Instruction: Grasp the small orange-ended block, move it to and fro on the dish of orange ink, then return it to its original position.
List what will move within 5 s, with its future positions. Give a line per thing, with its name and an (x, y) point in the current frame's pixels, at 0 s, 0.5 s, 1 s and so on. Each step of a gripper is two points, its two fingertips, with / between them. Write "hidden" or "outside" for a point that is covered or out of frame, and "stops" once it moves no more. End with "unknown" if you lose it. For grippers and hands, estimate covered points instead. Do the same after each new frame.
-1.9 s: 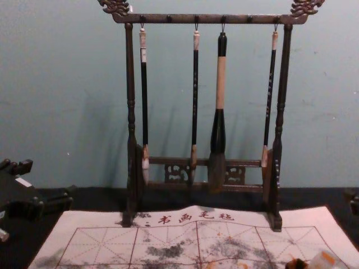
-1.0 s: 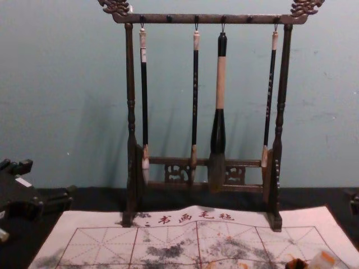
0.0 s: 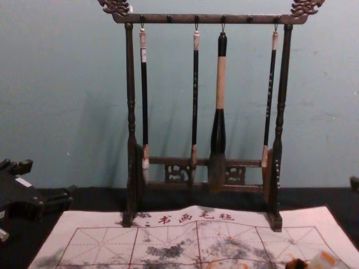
robot's right gripper: (357, 180)/outside outside (340, 241)/outside (328, 268)/(357, 238) outside/(351, 241) outside/(345, 244) outside/(344, 245) outside/(344, 245) outside/(339, 248) (327, 263)/(335, 255) (331, 261)/(335, 257)

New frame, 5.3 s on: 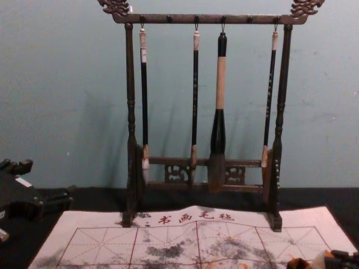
orange ink stick with white tape: (321, 263) (315, 260) (317, 240) (314, 215) (290, 218) (261, 228) (242, 244) (239, 261) (234, 264) (227, 265) (219, 263)
robot's right gripper: (331, 261)/(335, 257) (326, 258)/(329, 254) (338, 229)/(341, 226) (337, 199)/(340, 195) (308, 203)/(311, 199) (276, 206)/(278, 202) (257, 233)/(259, 228) (250, 253)/(252, 247) (243, 263)/(244, 258) (233, 268)/(234, 262) (224, 263)/(225, 257)

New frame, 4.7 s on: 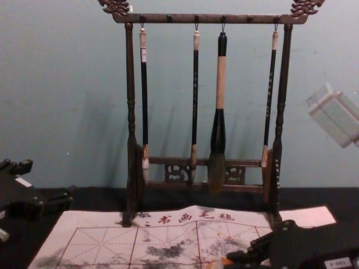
orange ink stick with white tape: (224, 265) (215, 262) (225, 258) (231, 263) (222, 265) (225, 264) (229, 262) (229, 262) (221, 264) (211, 259) (224, 257)
robot's right gripper: (229, 268)/(230, 262) (224, 258)/(226, 253) (235, 251)/(237, 246) (242, 265)/(243, 259) (223, 267)/(224, 261) (214, 255)/(216, 249) (228, 248)/(230, 243) (241, 259)/(243, 253) (227, 268)/(228, 262) (221, 251)/(222, 246) (233, 251)/(235, 245)

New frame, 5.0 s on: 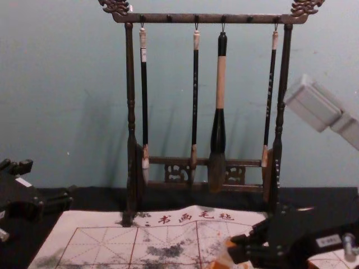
orange ink stick with white tape: (224, 257) (240, 263) (223, 264) (216, 261) (220, 259) (228, 260) (229, 260) (229, 258) (246, 246) (274, 228) (292, 233)
robot's right gripper: (233, 251)/(235, 245) (247, 262)/(248, 256) (231, 268)/(232, 263) (221, 256)/(223, 251) (231, 250)/(233, 245) (240, 256)/(242, 251) (240, 256)/(241, 251) (239, 252)/(241, 247) (253, 243)/(255, 238) (293, 216)/(295, 211) (331, 209)/(333, 204)

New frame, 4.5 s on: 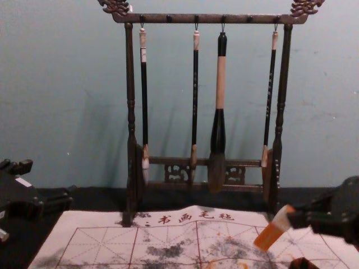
orange ink stick with white tape: (274, 228) (292, 233) (310, 238) (321, 245) (322, 253) (322, 258) (320, 263) stops
robot's right gripper: (293, 216)/(295, 211) (331, 209)/(333, 204) (342, 221)/(344, 217) (341, 234)/(343, 229) (343, 242)/(345, 237) (339, 249)/(340, 245) (329, 262)/(331, 257) (325, 266)/(327, 262) stops

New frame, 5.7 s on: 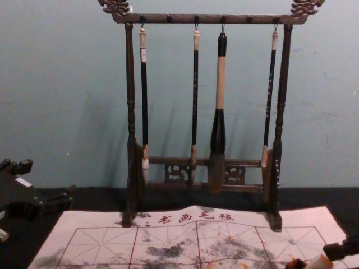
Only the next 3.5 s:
robot's right gripper: outside/(327, 253) outside/(331, 245) (313, 268)/(331, 230) (341, 180)/outside outside outside stops

